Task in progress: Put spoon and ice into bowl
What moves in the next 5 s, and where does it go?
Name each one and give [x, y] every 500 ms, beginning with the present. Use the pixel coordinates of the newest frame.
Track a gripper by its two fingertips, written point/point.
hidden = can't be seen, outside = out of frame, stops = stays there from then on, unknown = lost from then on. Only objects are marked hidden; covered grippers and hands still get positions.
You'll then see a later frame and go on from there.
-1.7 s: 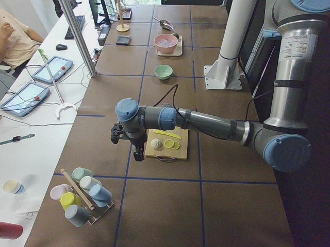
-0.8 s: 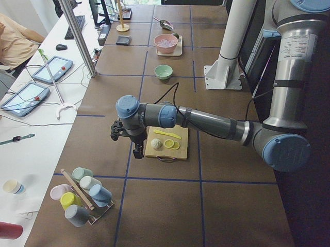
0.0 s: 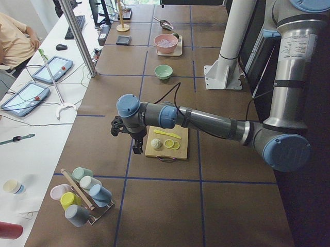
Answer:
robot's left gripper: [141, 151]/[145, 134] [141, 150]/[145, 133] [139, 150]/[144, 134] [140, 149]/[144, 133] [141, 139]/[145, 124] [145, 128]/[148, 115] [155, 121]/[158, 109] [163, 120]/[166, 109] [165, 121]/[168, 111] [167, 121]/[169, 112] [168, 119]/[169, 115]
robot's right gripper: [163, 10]/[162, 7] [163, 21]/[163, 17] [164, 36]/[165, 32] [166, 41]/[167, 36] [166, 40]/[167, 35] [165, 37]/[166, 32] stops

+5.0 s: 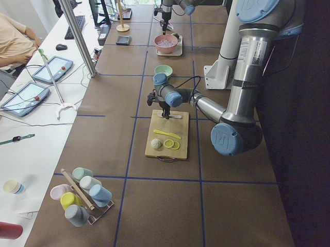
white spoon: [169, 116] [166, 103] [164, 90] [166, 77] [166, 69] [162, 70] [158, 71] [156, 71] [156, 71] hidden hidden
clear ice cube: [164, 34] [164, 36] [164, 37] hidden hidden hidden hidden hidden hidden hidden [162, 56]
robot's left gripper: [168, 119]/[169, 115] [168, 115]/[169, 113] [164, 92]/[164, 91] [166, 76]/[166, 74] [165, 70]/[165, 68] [162, 69]/[162, 67] [160, 69]/[160, 62] [157, 72]/[158, 62] [153, 74]/[154, 64] [146, 88]/[149, 77] [147, 104]/[151, 93]
robot's right gripper: [165, 35]/[166, 30] [164, 35]/[166, 30] [165, 37]/[166, 32] [164, 39]/[166, 34] [165, 40]/[166, 35] [165, 41]/[166, 36] [166, 44]/[167, 39] [165, 45]/[166, 41] [166, 43]/[167, 42] [166, 43]/[166, 41] [162, 56]/[163, 55]

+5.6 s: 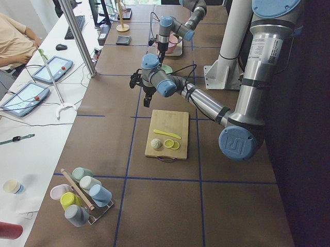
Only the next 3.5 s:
robot's left gripper: [148, 107]/[152, 95] [148, 108]/[152, 96] [149, 115]/[154, 103] [146, 130]/[153, 118] [142, 148]/[150, 135] [145, 155]/[152, 141] [149, 160]/[154, 145] [154, 169]/[159, 152]
robot's right gripper: [160, 67]/[161, 65] [158, 66]/[161, 62] [150, 35]/[153, 32] [156, 16]/[156, 13] [163, 6]/[162, 3] [168, 4]/[167, 0] stops

